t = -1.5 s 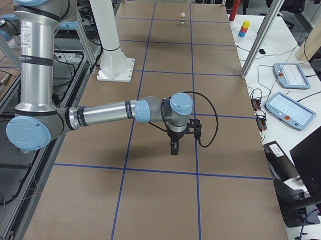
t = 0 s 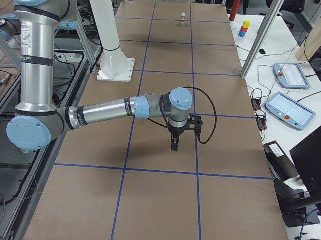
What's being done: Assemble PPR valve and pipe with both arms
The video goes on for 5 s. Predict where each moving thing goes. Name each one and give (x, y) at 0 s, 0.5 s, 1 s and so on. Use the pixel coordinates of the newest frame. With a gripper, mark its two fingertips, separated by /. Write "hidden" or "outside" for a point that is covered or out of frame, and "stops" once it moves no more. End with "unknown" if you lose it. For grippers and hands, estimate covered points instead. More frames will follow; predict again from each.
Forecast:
white PPR valve: (183, 18) (183, 18) (183, 18) (183, 18) (183, 18) (183, 18) (183, 18) (183, 18) (182, 22) (181, 25) (183, 34)
robot's left gripper: outside outside outside outside/(179, 2) (182, 7)/(181, 11) (183, 10)/(182, 15) (183, 11)/(183, 15) (183, 13)/(183, 15) (184, 10)/(184, 12) (183, 14)/(183, 15) (180, 30)/(180, 32)
robot's right gripper: (175, 133)/(174, 149) (175, 133)/(173, 149) (174, 134)/(173, 150) (173, 134)/(174, 150) (174, 133)/(174, 149) (175, 132)/(176, 148) (175, 131)/(176, 147) (175, 131)/(176, 147) (175, 129)/(177, 145) (177, 129)/(180, 144) (178, 130)/(181, 145)

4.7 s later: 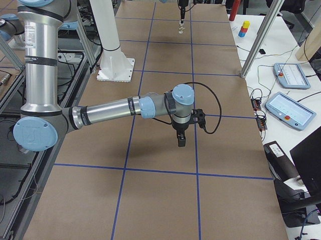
white PPR valve: (181, 27) (185, 41) (189, 54) (189, 61) (187, 64) (185, 65) (184, 67) (183, 67) stops
robot's left gripper: (181, 22)/(181, 24) (181, 36)/(182, 38) (190, 49)/(190, 51) (191, 55)/(191, 58) (189, 58)/(189, 61) (187, 59)/(187, 62) (186, 60)/(186, 63) (184, 62)/(184, 64) stops

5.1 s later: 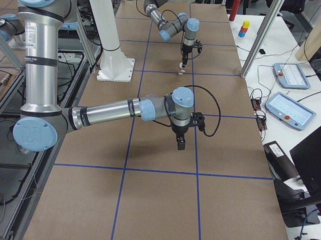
small metal pipe fitting: hidden hidden hidden (147, 113) (147, 113) (147, 113) (147, 113) (147, 113) (147, 113) (147, 113) (155, 101)
robot's left gripper: (184, 60)/(184, 66) (185, 55)/(185, 62) (183, 43)/(183, 48) (185, 34)/(185, 40) stops
robot's right gripper: (177, 134)/(180, 149) (178, 131)/(180, 146) (173, 112)/(171, 126) (159, 97)/(156, 108) (153, 100)/(148, 110) (152, 104)/(147, 113) (152, 106)/(146, 114) (150, 107)/(145, 115) (149, 108)/(144, 115) (147, 110)/(145, 113) (152, 102)/(150, 105)

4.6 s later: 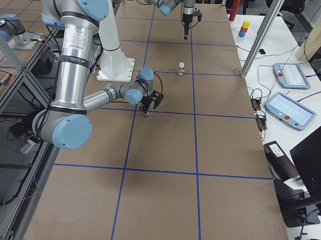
small metal pipe fitting: (147, 113) (157, 99) (167, 83) (177, 67) (182, 59) stops
robot's left gripper: (186, 33)/(186, 39) (186, 33)/(186, 38) (183, 30)/(182, 35) (181, 27)/(180, 32) stops
robot's right gripper: (147, 109)/(145, 112) (155, 99)/(153, 102) (171, 75)/(169, 78) (180, 59)/(179, 62) (181, 55)/(181, 58) (182, 57)/(182, 59) stops

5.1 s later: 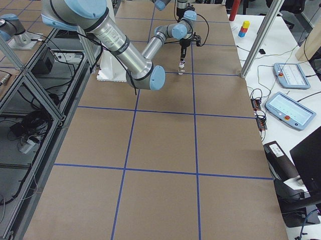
robot's left gripper: (181, 26)/(179, 31) (181, 26)/(179, 31) (181, 26)/(179, 31) (181, 26)/(179, 31) (181, 26)/(179, 31) (181, 26)/(179, 31) (181, 26)/(179, 31) (181, 25)/(179, 30) (181, 15)/(179, 20) (183, 3)/(180, 7) outside/(181, 2)
robot's right gripper: (181, 58)/(181, 61) (182, 58)/(182, 61) (182, 59)/(182, 61) (182, 60)/(182, 62) (182, 60)/(182, 63) (182, 60)/(182, 63) (182, 57)/(182, 64) (182, 56)/(182, 64) (180, 71)/(179, 81) (178, 101)/(180, 114) (169, 124)/(172, 139)

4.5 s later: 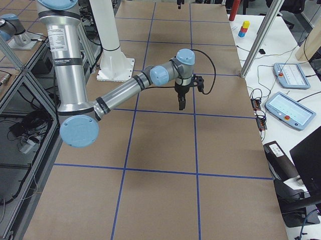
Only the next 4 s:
robot's left gripper: (183, 3)/(179, 8) outside/(181, 2) outside outside stops
robot's right gripper: (179, 98)/(181, 111) (169, 123)/(172, 138) (169, 129)/(171, 144) (168, 131)/(170, 146) (169, 130)/(171, 146) (169, 131)/(171, 146) (169, 129)/(170, 144) stops

